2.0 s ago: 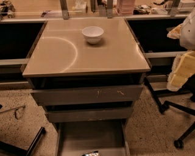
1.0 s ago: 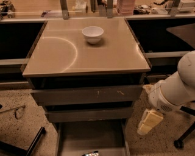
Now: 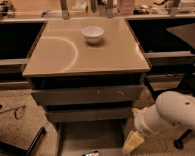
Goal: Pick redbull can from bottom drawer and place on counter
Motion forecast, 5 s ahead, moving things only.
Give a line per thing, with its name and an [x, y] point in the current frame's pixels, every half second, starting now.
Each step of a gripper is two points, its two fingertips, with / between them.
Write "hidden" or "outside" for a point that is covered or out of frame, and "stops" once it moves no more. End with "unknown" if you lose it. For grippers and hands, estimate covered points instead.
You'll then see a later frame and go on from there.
robot gripper: [125, 152]/[132, 110] [115, 155]/[124, 119] [115, 154]/[125, 117] [111, 155]/[120, 126] [109, 155]/[117, 132] [107, 155]/[114, 136] [103, 155]/[114, 133] [102, 155]/[113, 138] [102, 155]/[112, 140] [97, 155]/[108, 139] [93, 155]/[101, 141]

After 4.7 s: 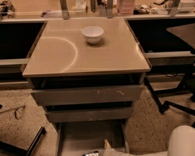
silver and blue Red Bull can: [91, 155] [91, 155] [91, 155] [91, 155] [90, 155] [89, 155] [91, 153] [92, 151] [90, 154] [89, 148] [88, 142]
robot gripper: [95, 155]/[105, 140] [91, 155]/[99, 141] [89, 155]/[96, 142] [88, 155]/[94, 143] [87, 155]/[92, 145] [87, 155]/[92, 145] [87, 155]/[92, 145] [88, 155]/[91, 146] [87, 155]/[90, 149] [86, 152]/[89, 142] [84, 148]/[87, 135]

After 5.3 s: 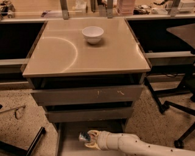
silver and blue Red Bull can: [88, 138] [88, 136] [85, 129] [84, 120] [85, 112] [86, 105] [92, 88] [92, 74] [93, 69] [95, 62] [98, 51]
robot gripper: [85, 145]/[88, 132] [84, 142]/[87, 130] [82, 135]/[84, 122] [80, 126]/[83, 113] [81, 119]/[84, 105] [82, 112]/[85, 98] [87, 95]/[91, 81] [88, 82]/[92, 66] [89, 77]/[93, 60] [91, 70]/[95, 53] [94, 58]/[98, 43]

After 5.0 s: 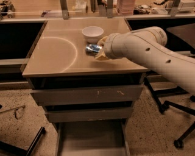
silver and blue Red Bull can: [98, 51] [99, 53] [100, 54] [100, 54] [100, 54] [100, 54] stops
robot gripper: [94, 58]/[98, 43] [96, 60]/[99, 46] [96, 60]/[99, 47] [96, 60]/[99, 47] [96, 60]/[99, 47] [96, 60]/[102, 43] [96, 62]/[108, 32] [96, 62]/[107, 32] [97, 63]/[108, 32] [98, 63]/[109, 32] [99, 64]/[110, 32]

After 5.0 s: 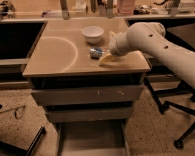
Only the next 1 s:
robot gripper: [99, 64]/[110, 32] [103, 65]/[115, 30] [107, 63]/[120, 26]

